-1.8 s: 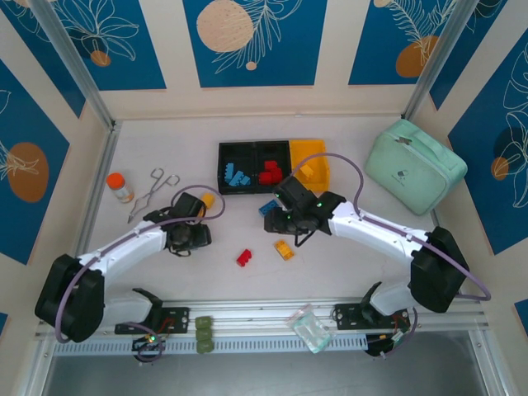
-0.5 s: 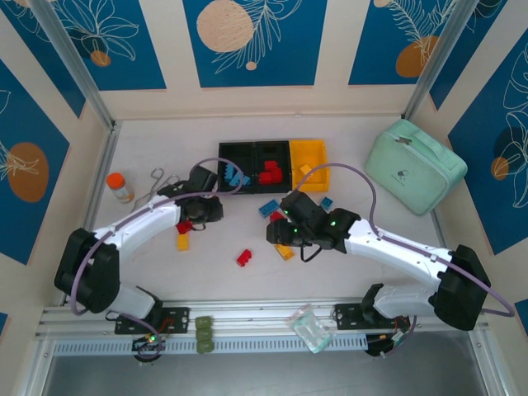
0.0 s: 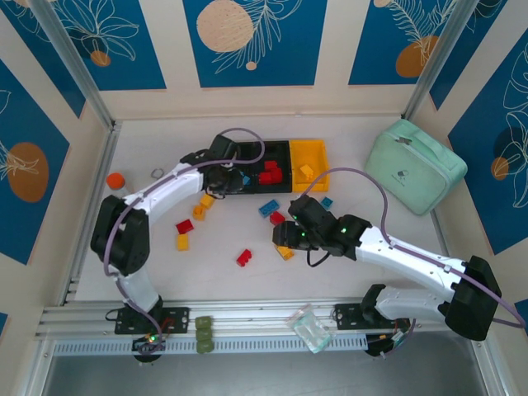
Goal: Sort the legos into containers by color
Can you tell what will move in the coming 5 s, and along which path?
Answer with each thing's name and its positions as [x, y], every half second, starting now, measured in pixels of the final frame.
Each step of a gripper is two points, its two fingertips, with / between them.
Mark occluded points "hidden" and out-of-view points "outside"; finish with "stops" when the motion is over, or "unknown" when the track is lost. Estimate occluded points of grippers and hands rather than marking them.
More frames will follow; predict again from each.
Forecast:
yellow rounded lego brick: [199, 213] [199, 213] [199, 213] [199, 213] [199, 213] [199, 213] [199, 213] [204, 212] [219, 204] hidden hidden
robot's left gripper: [232, 186]/[238, 186] [238, 166]/[243, 165] [238, 165]/[247, 164] [229, 168]/[240, 166] [208, 182]/[223, 182] [194, 194]/[214, 195] [190, 211]/[208, 212] [197, 211]/[204, 211] [228, 198]/[235, 198] [272, 183]/[279, 184] [297, 170]/[304, 172]
robot's right gripper: [278, 235]/[290, 237] [278, 235]/[290, 237] [278, 235]/[290, 237] [277, 236]/[290, 237] [271, 232]/[286, 231] [267, 232]/[282, 231] [268, 232]/[282, 232] [269, 233]/[283, 232] [280, 229]/[296, 229] [313, 229]/[330, 234] [324, 231]/[340, 237]

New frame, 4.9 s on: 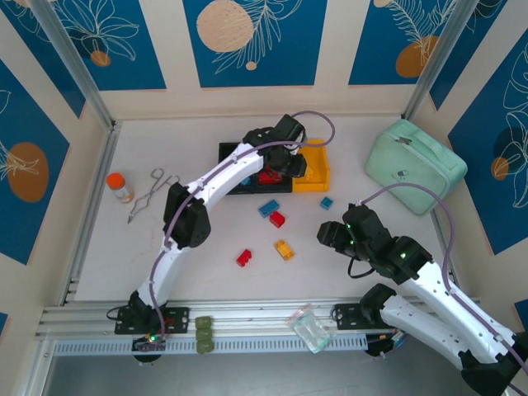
yellow rectangular lego brick: hidden hidden hidden hidden hidden [183, 242] [184, 242] [187, 240] [198, 230] hidden hidden
robot's left gripper: [294, 171]/[301, 173] [305, 172]/[312, 174] [306, 172]/[320, 174] [296, 167]/[311, 170] [254, 190]/[270, 193] [196, 212]/[215, 211] [170, 242]/[192, 237] [180, 243]/[189, 241] [191, 237]/[198, 236] [229, 209]/[236, 208] [273, 182]/[280, 183]
robot's right gripper: [324, 231]/[340, 237] [326, 232]/[342, 238] [327, 234]/[343, 241] [323, 234]/[339, 241] [301, 236]/[318, 240] [261, 236]/[279, 231] [248, 238]/[265, 232] [250, 237]/[266, 230] [253, 234]/[270, 228] [278, 225]/[296, 223] [307, 226]/[325, 229]

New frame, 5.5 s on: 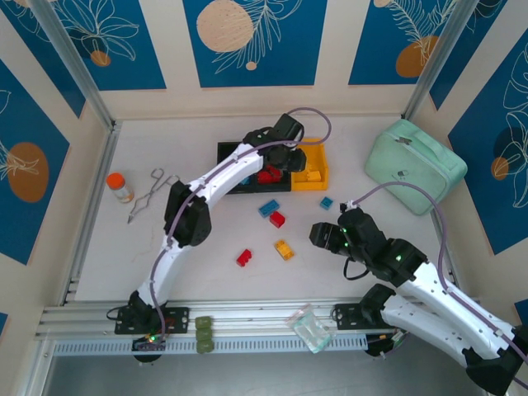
robot's left gripper: [294, 165]/[301, 166] [301, 169]/[308, 169] [299, 169]/[312, 170] [281, 172]/[297, 175] [229, 213]/[245, 214] [213, 233]/[229, 231] [215, 233]/[230, 230] [223, 230]/[238, 227] [231, 230]/[245, 228] [230, 233]/[244, 231] [226, 233]/[241, 231]
robot's right gripper: [316, 230]/[334, 234] [320, 231]/[338, 236] [321, 233]/[339, 238] [312, 233]/[331, 238] [288, 236]/[307, 237] [278, 247]/[296, 244] [280, 247]/[288, 245] [292, 212]/[301, 212] [306, 175]/[314, 176] [302, 163]/[311, 164] [298, 158]/[311, 161]

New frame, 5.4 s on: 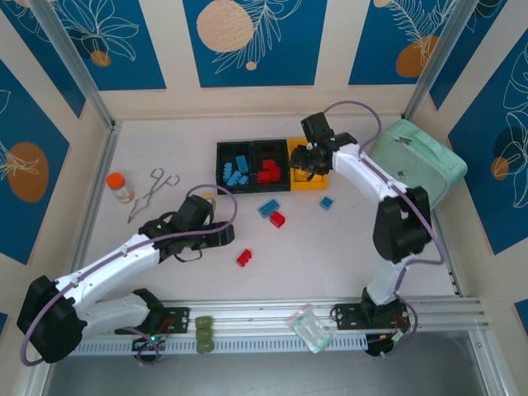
robot's left gripper: [213, 236]/[230, 233] [182, 230]/[204, 224] [173, 230]/[196, 223] [178, 228]/[192, 224] [184, 222]/[196, 218] [219, 194]/[231, 192] [253, 174]/[265, 174] [263, 159]/[274, 159] [258, 157]/[274, 157] [257, 160]/[274, 160] [235, 196]/[253, 196]
robot's right gripper: [297, 164]/[311, 167] [284, 197]/[302, 198] [267, 230]/[284, 227] [264, 231]/[281, 228] [263, 230]/[281, 227] [284, 220]/[302, 221] [302, 226]/[320, 230] [304, 228]/[322, 232] [305, 228]/[323, 232] [302, 230]/[321, 233] [286, 221]/[306, 218]

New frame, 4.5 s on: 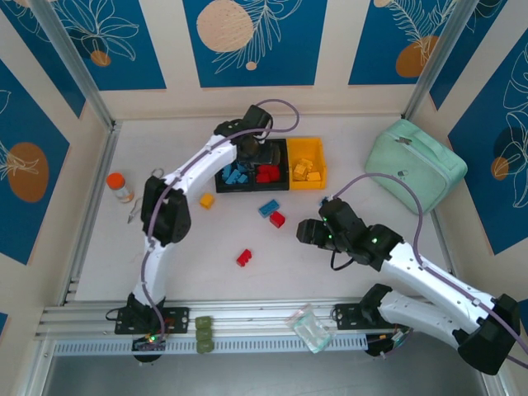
red square lego brick: [277, 219] [277, 219] [277, 219] [277, 219] hidden hidden [266, 157] [265, 156] [261, 157] stops
robot's left gripper: [257, 160]/[274, 160] [236, 194]/[254, 195] [218, 229]/[236, 228] [218, 233]/[236, 231] [219, 233]/[237, 230] [223, 230]/[240, 227] [223, 231]/[239, 228] [221, 233]/[237, 229] [220, 236]/[237, 232] [224, 238]/[239, 239] [233, 247]/[249, 252]
robot's right gripper: [303, 230]/[321, 233] [286, 221]/[307, 219] [271, 214]/[290, 209] [267, 222]/[281, 217] [270, 224]/[278, 221] [273, 176]/[281, 175] [268, 157]/[276, 157] [262, 154]/[273, 155] [266, 158]/[279, 159] [277, 183]/[294, 184] [299, 231]/[315, 233]

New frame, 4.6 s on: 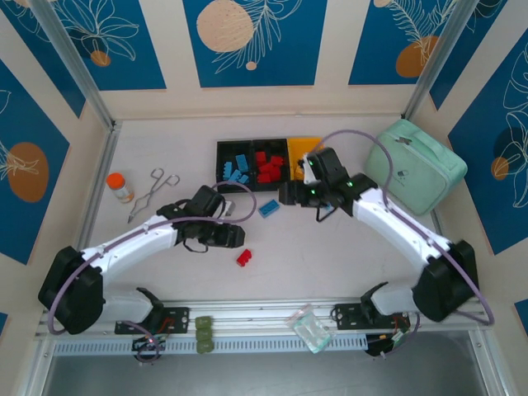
red studded lego brick: [244, 257] [243, 257] [242, 256] [250, 243] [273, 199] [274, 171] [272, 157] [274, 154] stops
robot's left gripper: [226, 240]/[241, 241] [234, 249]/[250, 255] [240, 253]/[247, 256] [249, 241]/[254, 243] [272, 195]/[277, 197] [274, 166]/[279, 167] [269, 150]/[274, 151] [264, 148]/[276, 150] [256, 156]/[271, 159] [242, 198]/[258, 199] [231, 218]/[247, 219]
robot's right gripper: [283, 196]/[299, 197] [302, 239]/[317, 241] [301, 253]/[317, 257] [302, 254]/[318, 258] [304, 243]/[318, 248] [304, 237]/[318, 243] [305, 240]/[319, 245] [306, 240]/[321, 245] [312, 232]/[330, 239] [328, 213]/[347, 224] [317, 198]/[334, 206]

